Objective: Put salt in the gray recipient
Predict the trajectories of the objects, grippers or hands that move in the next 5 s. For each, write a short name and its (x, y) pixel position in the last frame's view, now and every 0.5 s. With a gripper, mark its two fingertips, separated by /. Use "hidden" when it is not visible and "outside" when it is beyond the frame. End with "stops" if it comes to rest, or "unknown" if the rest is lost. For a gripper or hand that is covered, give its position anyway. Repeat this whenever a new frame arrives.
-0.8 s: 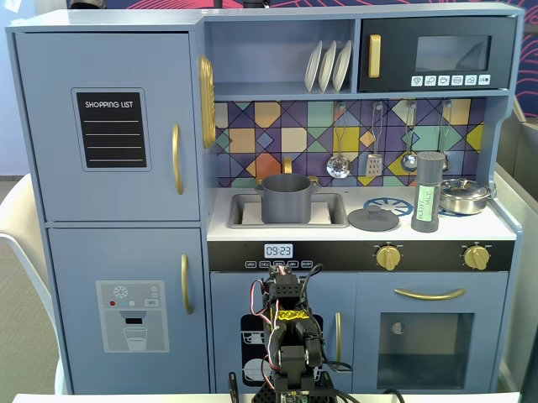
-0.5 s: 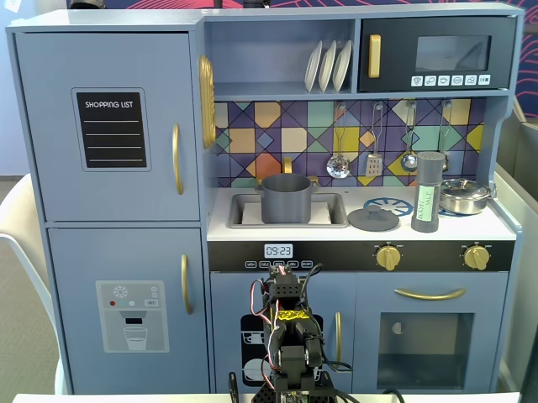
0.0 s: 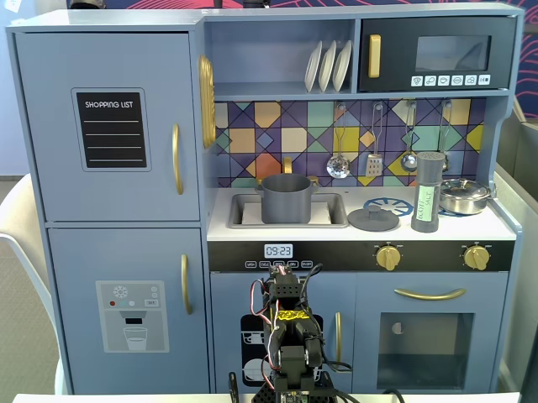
gray salt shaker with green label: (428, 192) (428, 192) (428, 192) (428, 192) (428, 192) (427, 191) (419, 184) (323, 153) (270, 140) (267, 144) (268, 147)
black robot gripper: (282, 269)/(277, 269) (335, 196)/(324, 196) (387, 198)/(367, 198) (425, 197)/(399, 198) (440, 194)/(413, 193) (446, 190)/(420, 189) (436, 182)/(412, 178) (328, 159)/(324, 138) (268, 150)/(279, 125) (262, 155)/(277, 132) (262, 157)/(278, 135)

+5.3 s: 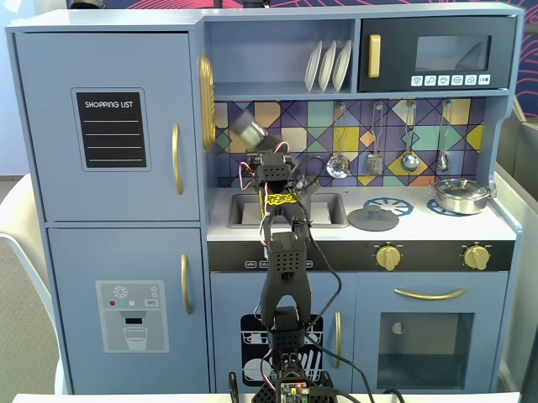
gray salt shaker with green label: (267, 147) (272, 151) (344, 144) (407, 144) (426, 173) (427, 183) (426, 186) (426, 189) stops
black robot gripper: (261, 157)/(277, 135) (266, 160)/(281, 138) (353, 145)/(343, 136) (427, 139)/(397, 141) (446, 169)/(416, 169) (445, 180)/(417, 179) (444, 187)/(415, 185) (443, 195)/(413, 192) (413, 201)/(387, 197) (293, 213)/(285, 213) (279, 270)/(274, 270)

